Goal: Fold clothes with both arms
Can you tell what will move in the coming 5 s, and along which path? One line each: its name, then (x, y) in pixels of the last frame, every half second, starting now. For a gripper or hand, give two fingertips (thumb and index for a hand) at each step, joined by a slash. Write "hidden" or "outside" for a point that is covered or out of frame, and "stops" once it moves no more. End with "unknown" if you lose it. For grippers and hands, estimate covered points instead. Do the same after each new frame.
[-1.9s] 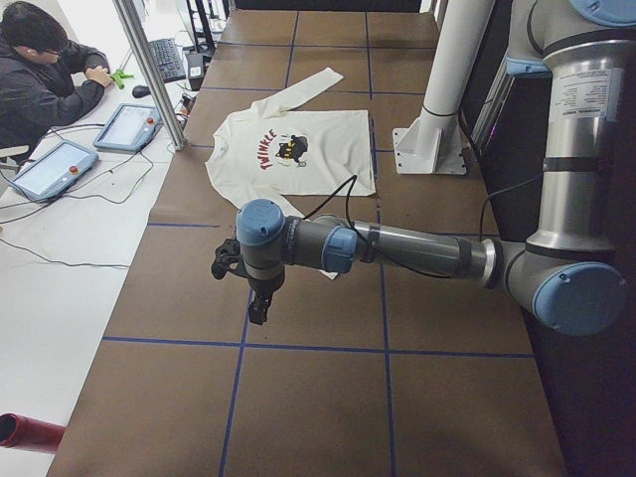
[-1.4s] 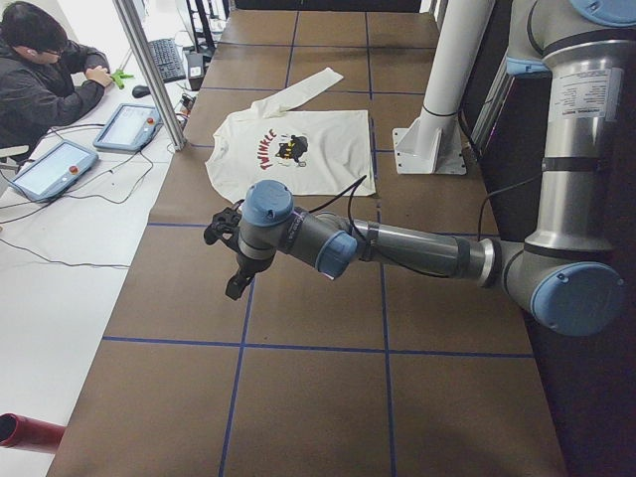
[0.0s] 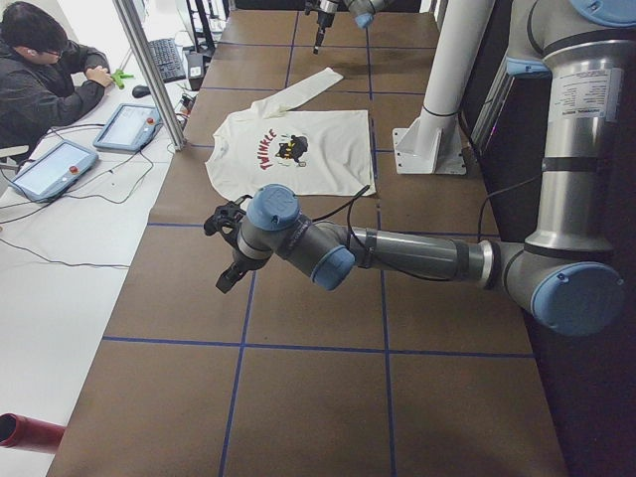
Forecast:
robot's left gripper: (228, 287)/(253, 262) (227, 286)/(253, 261) (227, 286)/(253, 261) (227, 285)/(253, 260) (227, 284)/(253, 260) (227, 284)/(253, 260) (228, 285)/(253, 260) (228, 286)/(253, 261) (229, 288)/(254, 263) (229, 289)/(254, 264) (220, 275)/(247, 252)
robot's right gripper: (317, 60)/(317, 56) (325, 68)/(325, 63) (328, 71)/(328, 66) (328, 71)/(328, 69) (326, 66)/(326, 66) (306, 68)/(306, 68) (274, 71)/(274, 71) (255, 96)/(255, 96) (258, 137)/(258, 137) (259, 147)/(259, 146) (248, 144)/(255, 132)

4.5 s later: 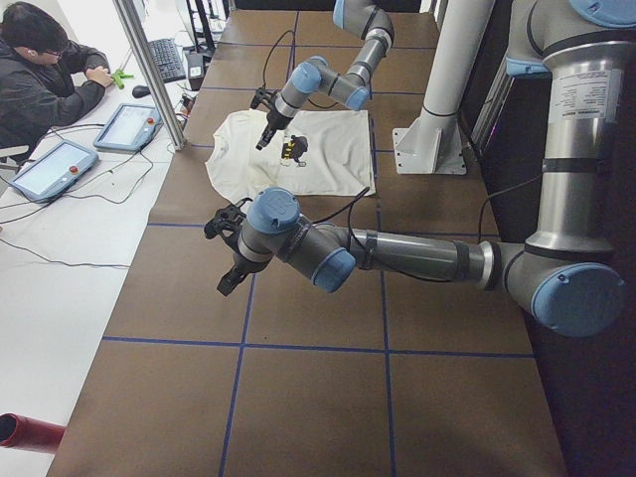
hand on the left: (105, 71)/(112, 80) (103, 68)/(110, 77) (99, 68)/(107, 76) (92, 68)/(100, 76) stops
hand on the right: (103, 69)/(109, 74) (103, 72)/(109, 81) (99, 82)/(104, 92) (96, 86)/(100, 96) stops
robot's left gripper: (229, 289)/(254, 264) (218, 272)/(245, 249) (228, 241)/(253, 221) (261, 236)/(281, 217) (290, 246)/(308, 229) (311, 254)/(328, 237) (327, 259)/(344, 243) (332, 260)/(349, 244) (335, 263)/(346, 253) (340, 250)/(341, 250) (316, 236)/(317, 236)
robot's right gripper: (258, 147)/(259, 146) (247, 142)/(254, 129) (239, 107)/(247, 93) (254, 65)/(255, 52) (281, 39)/(277, 27) (301, 25)/(295, 16) stops

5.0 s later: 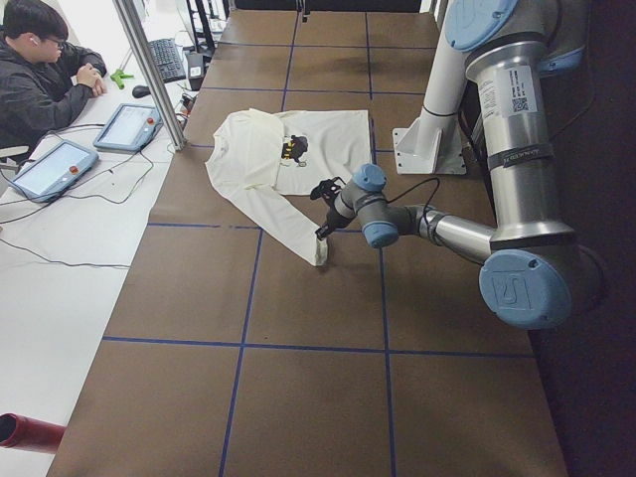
robot's left gripper: (319, 238)/(320, 238) (279, 195)/(280, 195) (255, 143)/(255, 142) (235, 108)/(236, 107) (261, 105)/(261, 105) (279, 112)/(279, 112) (280, 100)/(281, 100) (277, 101)/(284, 91) (254, 114)/(267, 102) (225, 141)/(244, 131) (205, 166)/(229, 156)
robot's right gripper: (304, 22)/(298, 13) (303, 22)/(298, 13) (303, 20)/(298, 11) (302, 20)/(298, 10) (302, 19)/(298, 10) (302, 19)/(298, 10) (302, 19)/(298, 10) (299, 19)/(295, 9) (290, 30)/(286, 21) (283, 66)/(282, 55) (276, 102)/(279, 88)

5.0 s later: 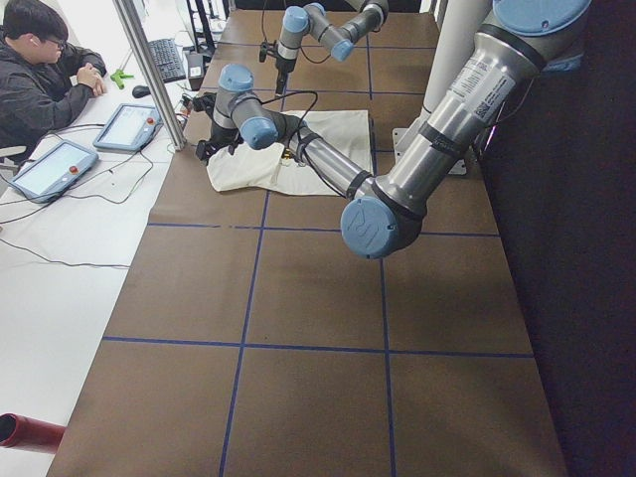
hand on the left: (89, 67)/(97, 75) (91, 66)/(99, 74) (92, 66)/(100, 74) (92, 66)/(100, 74) (92, 66)/(100, 74) (93, 67)/(101, 75) (94, 68)/(103, 75) (100, 70)/(109, 77) (106, 72)/(114, 79) (106, 73)/(114, 78) (97, 70)/(106, 76)
hand on the right: (94, 86)/(99, 96) (94, 86)/(99, 96) (94, 86)/(99, 96) (94, 86)/(99, 96) (94, 86)/(99, 96) (95, 86)/(100, 96) (95, 86)/(100, 95) (100, 83)/(107, 92) (105, 80)/(114, 89) (103, 81)/(112, 90) (94, 87)/(100, 96)
robot's left gripper: (206, 165)/(230, 155) (204, 174)/(228, 164) (205, 176)/(229, 166) (205, 177)/(229, 167) (206, 181)/(230, 170) (206, 181)/(231, 171) (206, 181)/(231, 171) (207, 180)/(230, 169) (207, 178)/(230, 166) stops
robot's right gripper: (277, 99)/(279, 85) (272, 124)/(275, 110) (275, 132)/(276, 117) (275, 132)/(275, 118) (276, 132)/(275, 119) (277, 132)/(277, 120) (277, 132)/(277, 120) (273, 123)/(273, 123) (270, 113)/(270, 113) (270, 108)/(270, 107) (267, 112)/(266, 101)

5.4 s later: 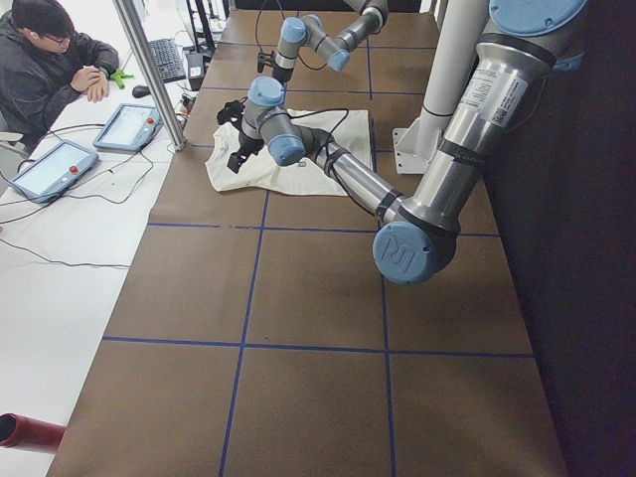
robot's left gripper: (232, 172)/(251, 156) (278, 162)/(291, 142) (320, 171)/(324, 153) (353, 189)/(353, 174) (362, 198)/(362, 185) (368, 197)/(368, 187) (369, 192)/(369, 192) stops
robot's right gripper: (273, 108)/(273, 94) (316, 101)/(318, 91) (350, 100)/(354, 93) (355, 97)/(359, 91) (355, 96)/(358, 90) (355, 96)/(358, 90) (354, 97)/(358, 91) (357, 103)/(360, 97) (362, 108)/(365, 103) (363, 112)/(365, 108) (363, 113)/(364, 112)

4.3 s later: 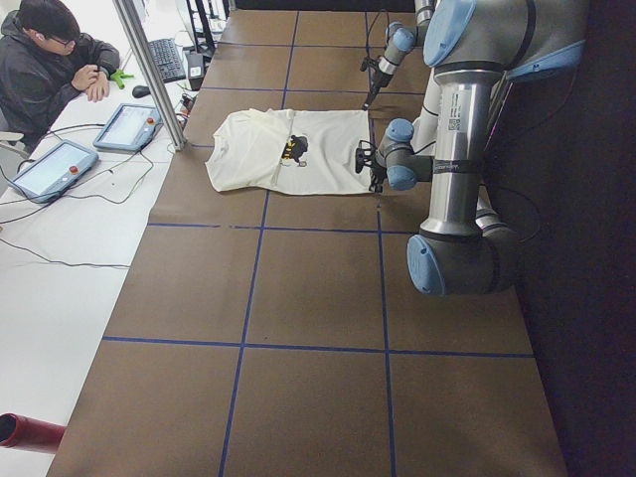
cream long-sleeve printed shirt: (290, 152) (290, 152) (291, 152) (303, 147) (307, 149) (312, 151) (311, 154) stops
robot's left gripper: (371, 189)/(371, 189) (371, 189)/(371, 188) (371, 187)/(371, 187) (383, 155)/(383, 155) (396, 117)/(396, 116) (363, 122)/(363, 121) (313, 136)/(313, 136) (290, 162)/(291, 162) (283, 181)/(283, 180) stops
robot's right gripper: (363, 111)/(365, 105) (363, 114)/(364, 111) (362, 112)/(362, 111) (365, 88)/(365, 88) (376, 57)/(376, 57) (353, 66)/(354, 66) (317, 76)/(317, 75) (292, 98)/(292, 98) (282, 104)/(282, 103) stops

